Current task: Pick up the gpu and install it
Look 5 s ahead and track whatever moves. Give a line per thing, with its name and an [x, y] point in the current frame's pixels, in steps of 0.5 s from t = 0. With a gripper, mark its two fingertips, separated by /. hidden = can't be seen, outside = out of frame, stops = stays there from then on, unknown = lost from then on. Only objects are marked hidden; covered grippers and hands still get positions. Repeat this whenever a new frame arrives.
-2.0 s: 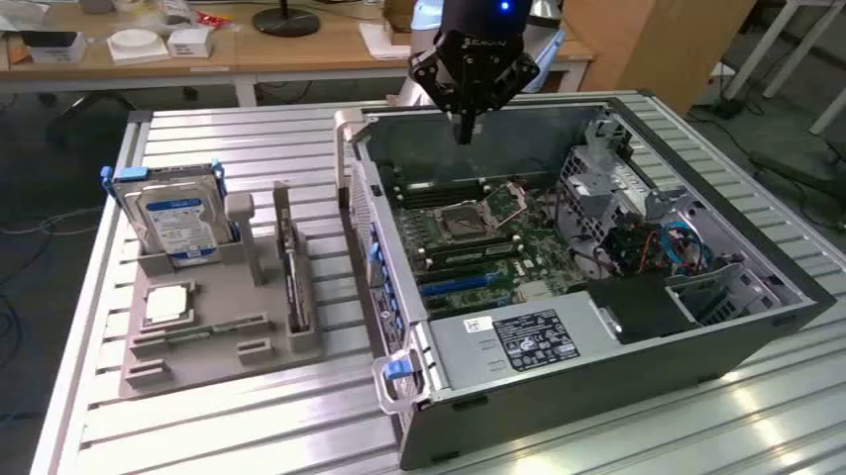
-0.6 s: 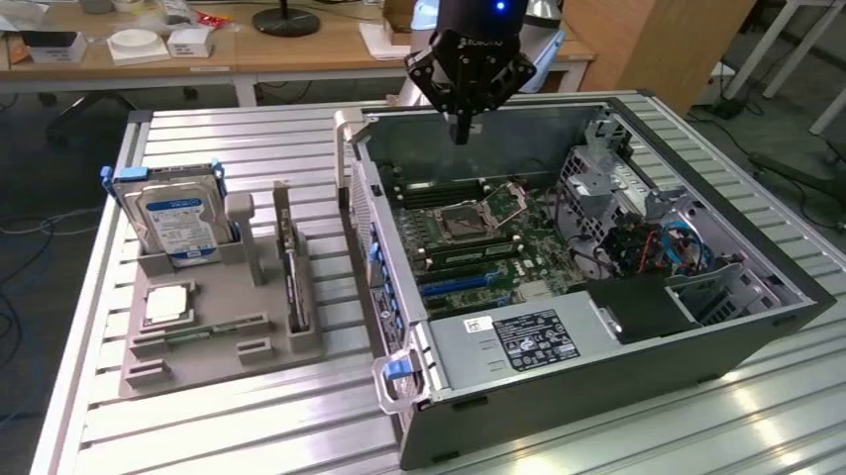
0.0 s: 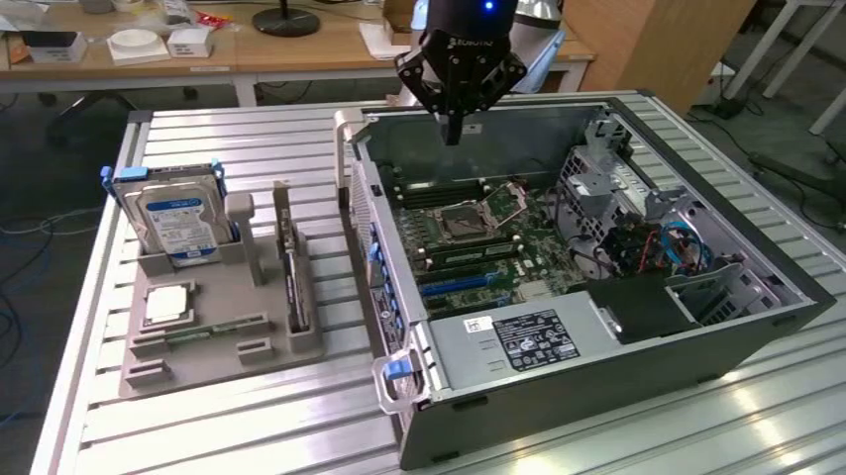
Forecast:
gripper: [448, 142]/[447, 142] [441, 143]/[441, 143] [436, 143]/[436, 143] [431, 144]/[431, 144] [426, 144]/[426, 144] [420, 145]/[420, 145] [415, 145]/[415, 145] [409, 146]/[409, 146] [403, 146]/[403, 146] [397, 147]/[397, 147] [390, 148]/[390, 148]

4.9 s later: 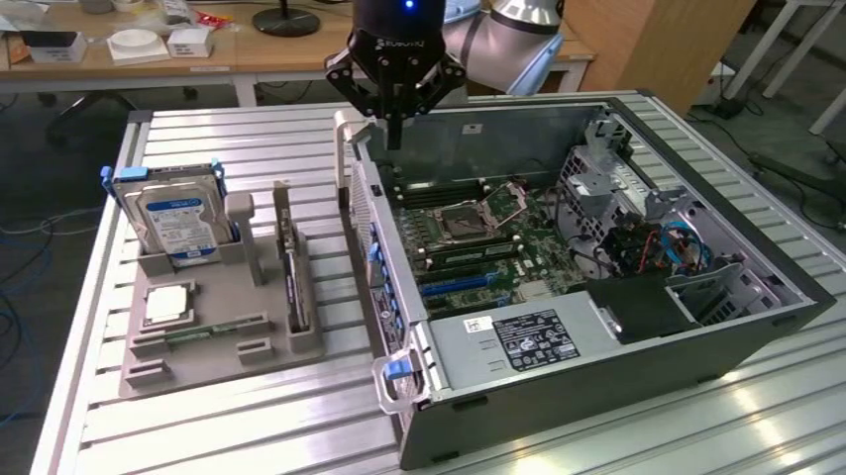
gripper: [392, 147]/[392, 147] [385, 148]/[385, 148] [379, 149]/[379, 149] [372, 149]/[372, 149] [365, 150]/[364, 150] [357, 151]/[356, 151] [347, 152]/[347, 152] [338, 152]/[338, 152] [328, 153]/[328, 153] [318, 154]/[317, 154] [307, 155]/[307, 155]

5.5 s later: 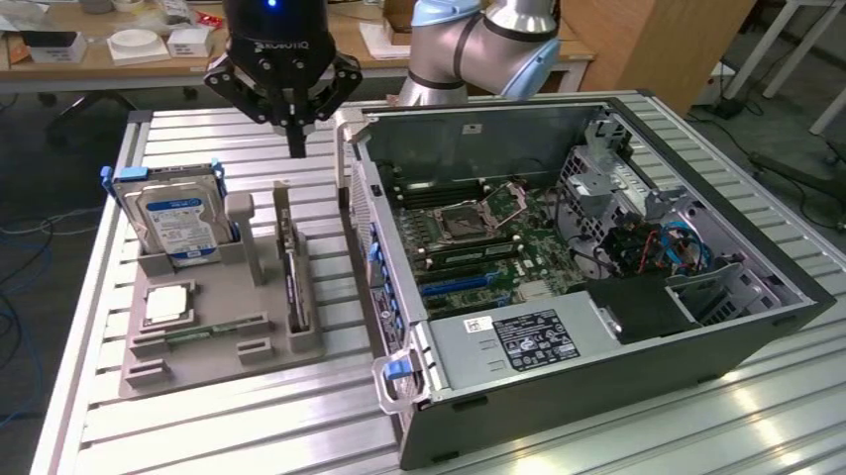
gripper: [297, 156]/[297, 156] [287, 157]/[286, 157] [276, 158]/[276, 158] [265, 159]/[265, 159] [263, 159]/[263, 159] [263, 159]/[263, 159] [263, 159]/[263, 159] [271, 159]/[255, 160] [281, 158]/[245, 160] [289, 156]/[236, 159] [289, 156]/[236, 159]

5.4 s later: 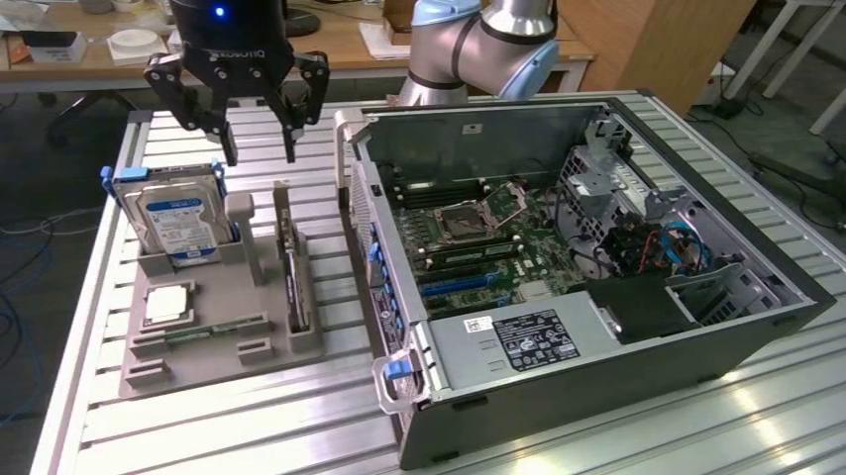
gripper: [289, 160]/[237, 163] [290, 167]/[238, 170] [290, 172]/[239, 175] [291, 177]/[240, 180] [291, 181]/[241, 185] [292, 186]/[242, 190] [293, 190]/[243, 194] [293, 195]/[244, 199] [293, 202]/[245, 207] [294, 209]/[246, 214] [296, 214]/[249, 219]

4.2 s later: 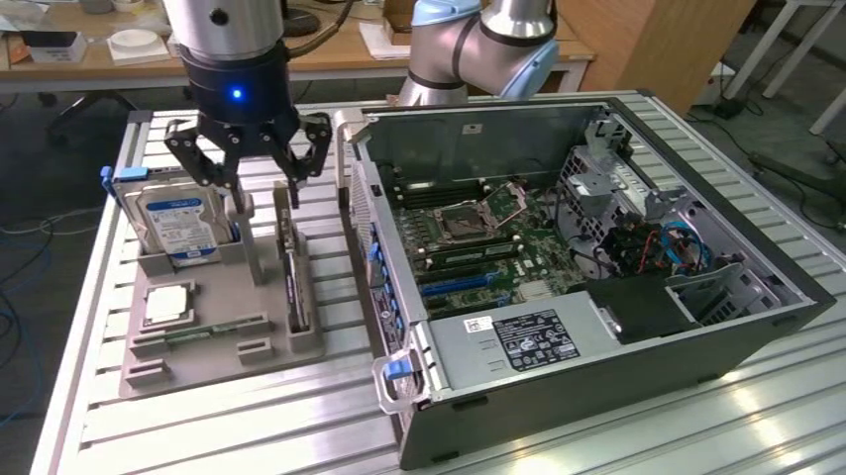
gripper: [293, 205]/[245, 210] [294, 211]/[246, 216] [297, 216]/[249, 221] [298, 220]/[250, 225] [298, 224]/[252, 230] [299, 228]/[253, 234] [299, 232]/[254, 238] [302, 234]/[256, 240] [303, 237]/[258, 242] [304, 240]/[259, 246] [305, 244]/[260, 250]

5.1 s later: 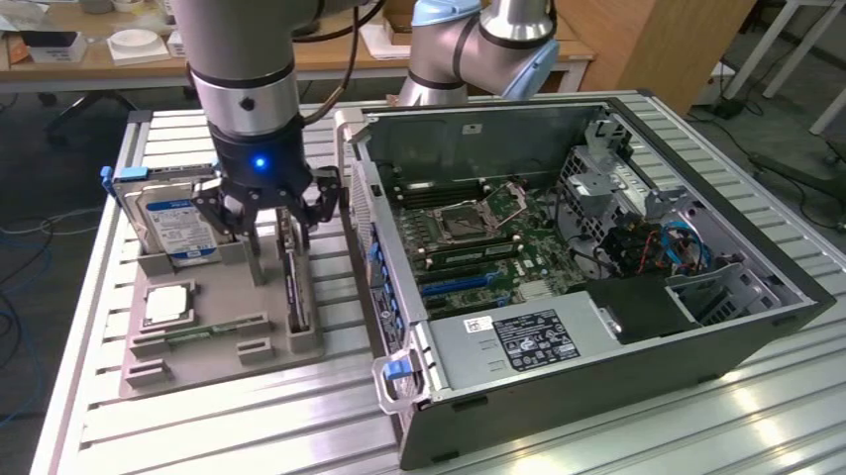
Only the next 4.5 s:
gripper: [305, 245]/[261, 251] [305, 249]/[262, 255] [306, 253]/[263, 259] [307, 257]/[263, 263] [307, 260]/[264, 266] [308, 264]/[265, 270] [309, 268]/[266, 274] stops

